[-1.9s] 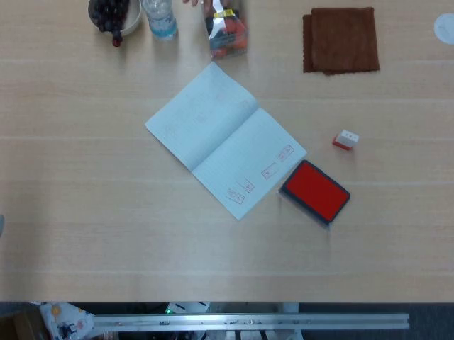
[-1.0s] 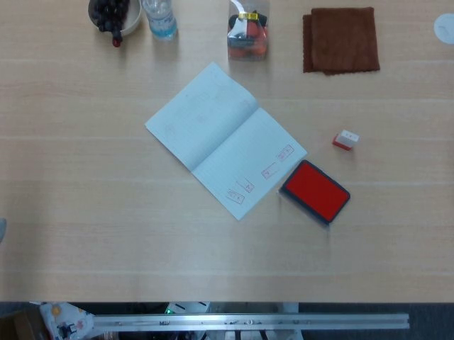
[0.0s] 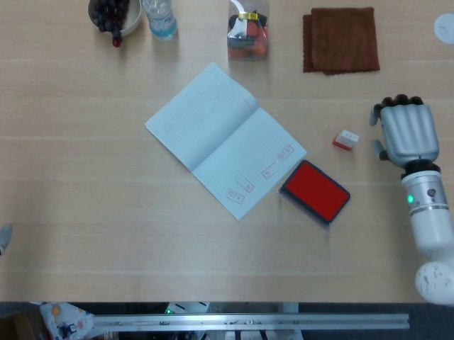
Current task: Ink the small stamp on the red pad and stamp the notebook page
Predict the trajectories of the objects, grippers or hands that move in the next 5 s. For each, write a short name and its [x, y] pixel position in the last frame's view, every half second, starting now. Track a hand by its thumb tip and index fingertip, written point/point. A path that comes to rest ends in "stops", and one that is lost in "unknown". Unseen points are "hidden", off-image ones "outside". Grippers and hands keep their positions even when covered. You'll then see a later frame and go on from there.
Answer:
small white and red stamp: [345, 140] [345, 140] [345, 140] [347, 138] [347, 138] [345, 137] [335, 142] [316, 171] hidden hidden hidden
right robot hand: [375, 142]/[372, 124] [353, 144]/[350, 127] [352, 142]/[350, 126] [350, 141]/[349, 126] [349, 140]/[348, 129] [348, 139]/[347, 129] [338, 145]/[335, 135] [321, 173]/[314, 165] [313, 183]/[305, 176] [313, 185]/[305, 178] [312, 178]/[304, 171]
left robot hand: [9, 226]/[0, 208] [7, 228]/[0, 210] [7, 229]/[0, 210] [4, 230]/[0, 212] [2, 230]/[0, 212] [1, 231]/[0, 212] [2, 231]/[0, 212] [1, 233]/[0, 215] outside outside outside

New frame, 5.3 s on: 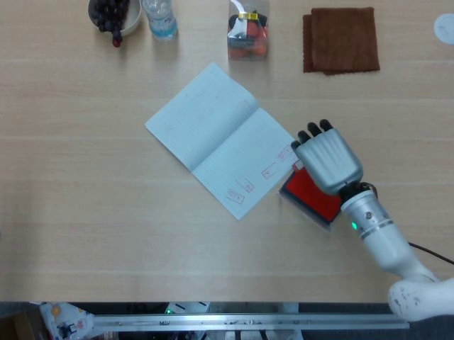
small white and red stamp: [303, 164] [283, 147] [273, 145] [272, 144] [271, 144] [273, 143] [273, 143] [273, 143] [287, 135] [321, 141] [330, 148]
right robot hand: [308, 166]/[301, 158] [288, 148]/[280, 141] [278, 146]/[270, 138] [276, 145]/[268, 138] [274, 146]/[267, 139] [275, 145]/[268, 138] [276, 145]/[268, 138] [276, 145]/[269, 138] [292, 136]/[284, 128] [326, 142]/[319, 134] [334, 149]/[327, 141]

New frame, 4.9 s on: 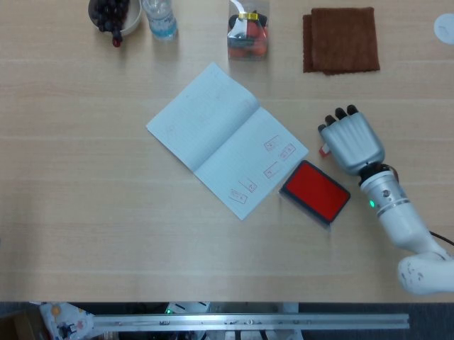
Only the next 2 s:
right robot hand: [334, 149]/[327, 141] [334, 150]/[328, 142] [336, 152]/[327, 141] [343, 152]/[329, 131] [354, 149]/[336, 118]

